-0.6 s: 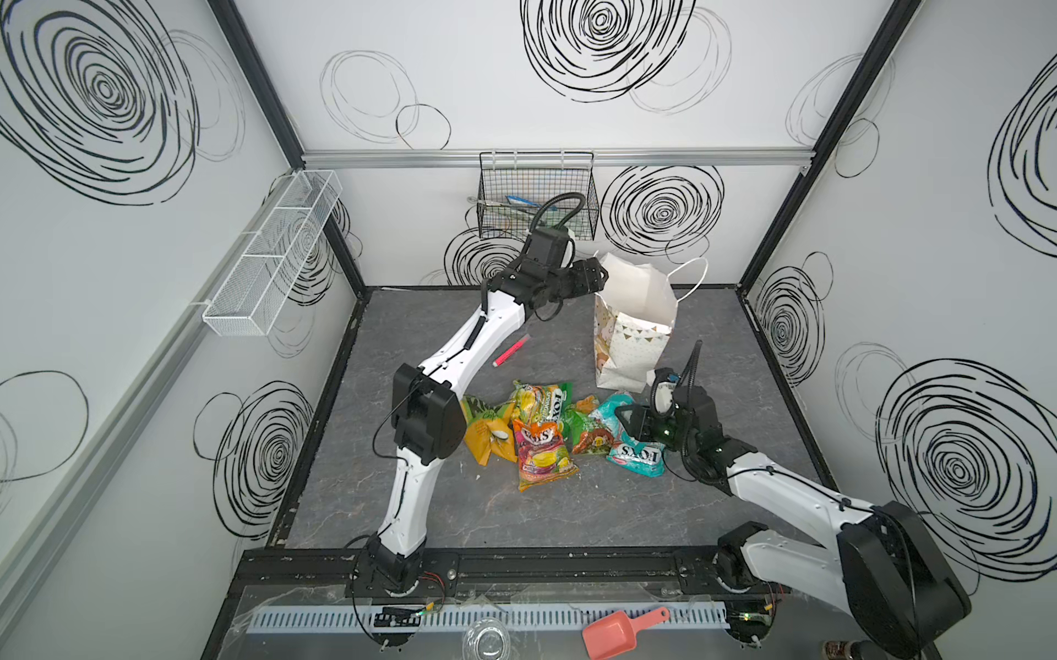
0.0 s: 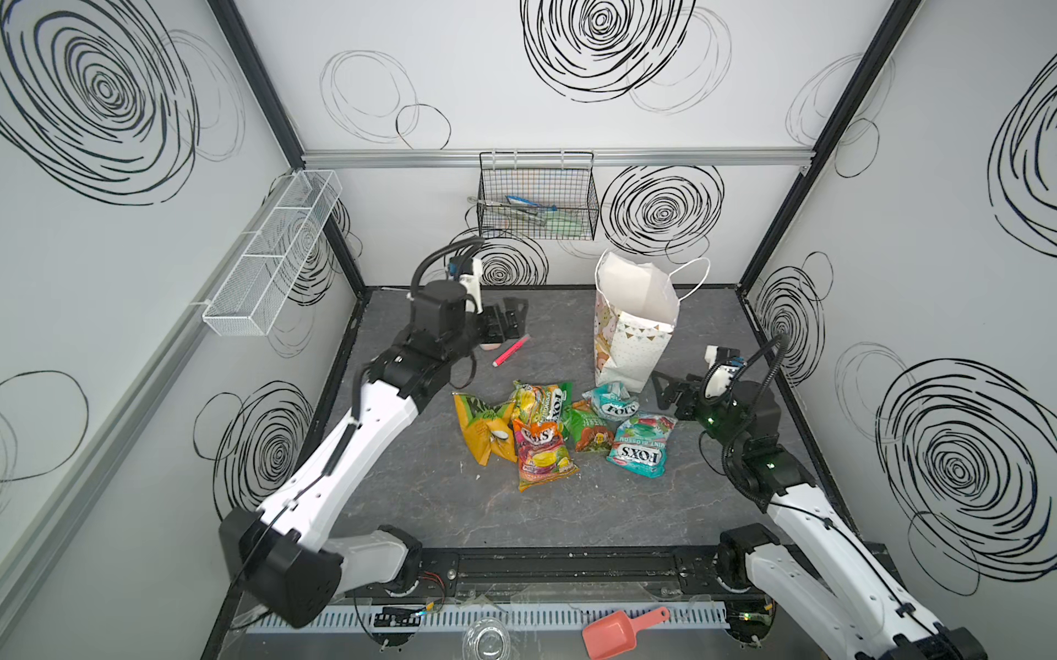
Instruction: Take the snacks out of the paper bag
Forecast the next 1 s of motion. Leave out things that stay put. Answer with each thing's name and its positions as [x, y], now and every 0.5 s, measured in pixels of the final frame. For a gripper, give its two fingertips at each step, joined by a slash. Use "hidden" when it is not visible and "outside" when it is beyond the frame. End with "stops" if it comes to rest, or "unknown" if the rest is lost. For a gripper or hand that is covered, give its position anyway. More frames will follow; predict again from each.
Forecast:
robot's left gripper: [485, 307]/[526, 303] [399, 387]/[442, 379] [383, 396]/[421, 383]
robot's right gripper: [653, 374]/[687, 377] [723, 389]/[760, 412] [695, 374]/[733, 385]

